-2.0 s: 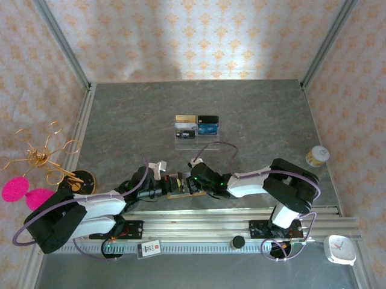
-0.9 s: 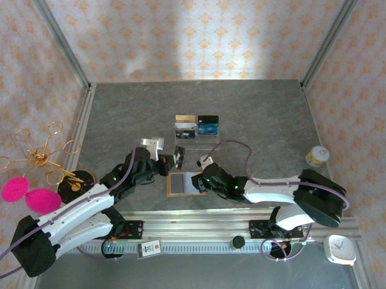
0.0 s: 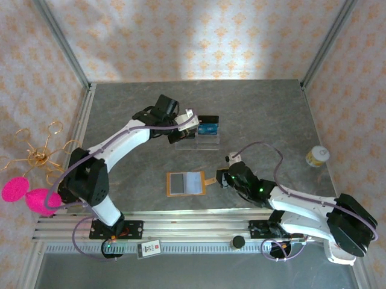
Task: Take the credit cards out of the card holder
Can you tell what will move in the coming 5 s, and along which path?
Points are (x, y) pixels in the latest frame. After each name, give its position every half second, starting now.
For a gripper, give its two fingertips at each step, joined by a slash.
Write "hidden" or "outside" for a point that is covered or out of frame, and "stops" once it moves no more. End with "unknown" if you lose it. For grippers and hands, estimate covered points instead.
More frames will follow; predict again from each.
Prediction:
robot's left gripper: (186, 132)/(186, 132) (184, 128)/(184, 128) (184, 132)/(184, 132) (185, 134)/(185, 134) (187, 132)/(187, 132) (186, 130)/(186, 130) (186, 131)/(186, 131) (187, 120)/(188, 123) (159, 83)/(179, 94) (155, 128)/(161, 130) (154, 136)/(161, 135)
robot's right gripper: (218, 171)/(221, 171) (218, 164)/(221, 164) (218, 160)/(221, 160) (217, 160)/(220, 160) (217, 161)/(220, 160) (217, 161)/(219, 161) (217, 162)/(220, 162) (214, 162)/(220, 162) (193, 170)/(203, 166) (174, 184)/(184, 177) (175, 182)/(179, 179)

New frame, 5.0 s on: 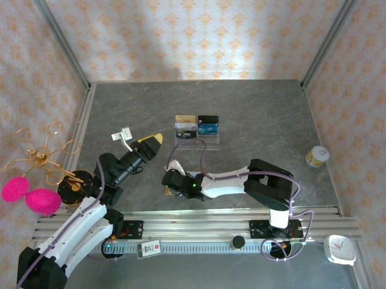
robot's left gripper: (154, 136)/(161, 135) (163, 159)/(165, 158) (171, 174)/(171, 174) (186, 178)/(186, 178) (193, 170)/(197, 170) (181, 178)/(181, 178) (180, 166)/(183, 166) (189, 169)/(194, 168) (186, 173)/(190, 173) stops
robot's right gripper: (175, 182)/(179, 179) (186, 181)/(186, 181) (186, 180)/(186, 180) (190, 174)/(198, 172) (206, 177)/(210, 176) (206, 177)/(208, 177) (207, 180)/(210, 180) (202, 177)/(203, 177) stops

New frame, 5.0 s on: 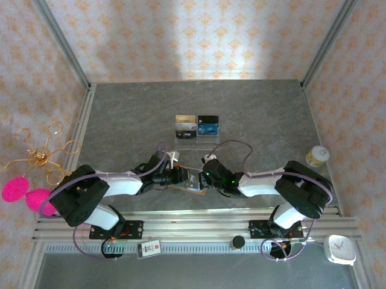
black credit card: (194, 180) (193, 180) (189, 179) (184, 171) (186, 155) (187, 139) (187, 130) (186, 133) stops
robot's left gripper: (186, 175)/(189, 174) (187, 176)/(188, 176) (185, 175)/(185, 175) (180, 170)/(180, 170) (187, 130)/(187, 130) (189, 125)/(189, 125) (186, 124)/(186, 124) (185, 130)/(185, 130) (186, 134)/(186, 134) (188, 131)/(188, 131) (189, 125)/(190, 128)
robot's right gripper: (201, 176)/(201, 176) (200, 175)/(200, 175) (200, 175)/(200, 175) (201, 176)/(204, 175) (204, 169)/(208, 167) (213, 170)/(216, 169) (223, 165)/(227, 164) (224, 162)/(227, 162) stops

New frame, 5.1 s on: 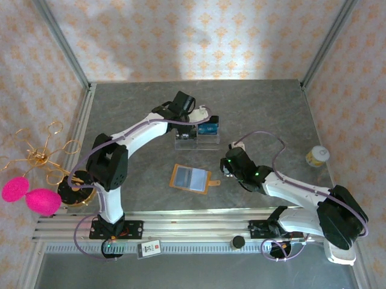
robot's left gripper: (190, 119)/(191, 123) (161, 79)/(174, 84) (150, 131)/(160, 130) (155, 146)/(163, 145) (165, 165)/(168, 165) (176, 177)/(176, 177) (188, 179)/(188, 179) (196, 173)/(198, 173) (179, 177)/(179, 177) (178, 169)/(179, 169) (190, 173)/(192, 173)
robot's right gripper: (224, 162)/(229, 162) (195, 169)/(203, 166) (178, 174)/(187, 169) (182, 174)/(183, 174) (188, 175)/(188, 175) (188, 174)/(188, 174) (190, 170)/(198, 168) (209, 169)/(215, 168) (208, 171)/(211, 170) (211, 177)/(214, 176) (206, 178)/(207, 177)

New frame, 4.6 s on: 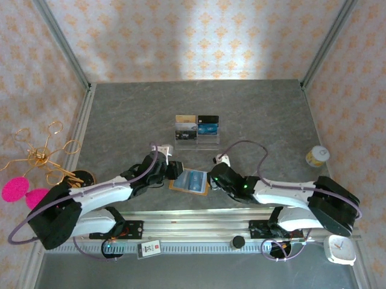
robot's left gripper: (179, 166)/(182, 166) (190, 175)/(193, 175) (188, 176)/(191, 176) (188, 176)/(191, 176) (185, 176)/(185, 176) (184, 174)/(188, 173) (183, 170)/(187, 169) (182, 174)/(186, 174) (185, 174)/(188, 174) (183, 177)/(183, 177) (183, 178)/(184, 177)
robot's right gripper: (210, 174)/(213, 174) (206, 178)/(207, 178) (204, 177)/(205, 177) (204, 176)/(204, 176) (204, 176)/(204, 176) (202, 176)/(205, 176) (202, 178)/(203, 177) (199, 176)/(199, 176) stops

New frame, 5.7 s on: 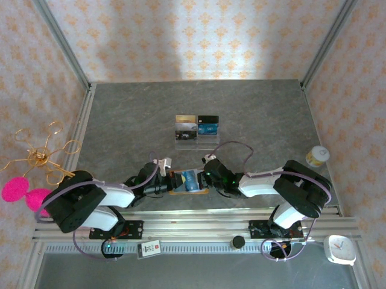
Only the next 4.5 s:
blue credit card: (190, 181) (180, 178) (185, 175) (187, 170) (189, 166) (190, 164) (190, 164) (189, 162) (193, 153) (201, 140)
robot's left gripper: (185, 179)/(185, 179) (176, 174)/(176, 174) (181, 171)/(181, 171) (183, 165)/(183, 165) (182, 164)/(183, 165) (182, 164)/(183, 166) (178, 159)/(179, 162) (182, 162)/(183, 164) (184, 160)/(184, 160) (206, 128)/(206, 128)
robot's right gripper: (199, 176)/(199, 176) (198, 175)/(203, 174) (195, 170)/(204, 166) (192, 172)/(198, 168) (193, 169)/(193, 169) (193, 168)/(193, 168) (196, 165)/(196, 165) (193, 166)/(193, 166) (193, 161)/(195, 159) (225, 156)/(230, 155)

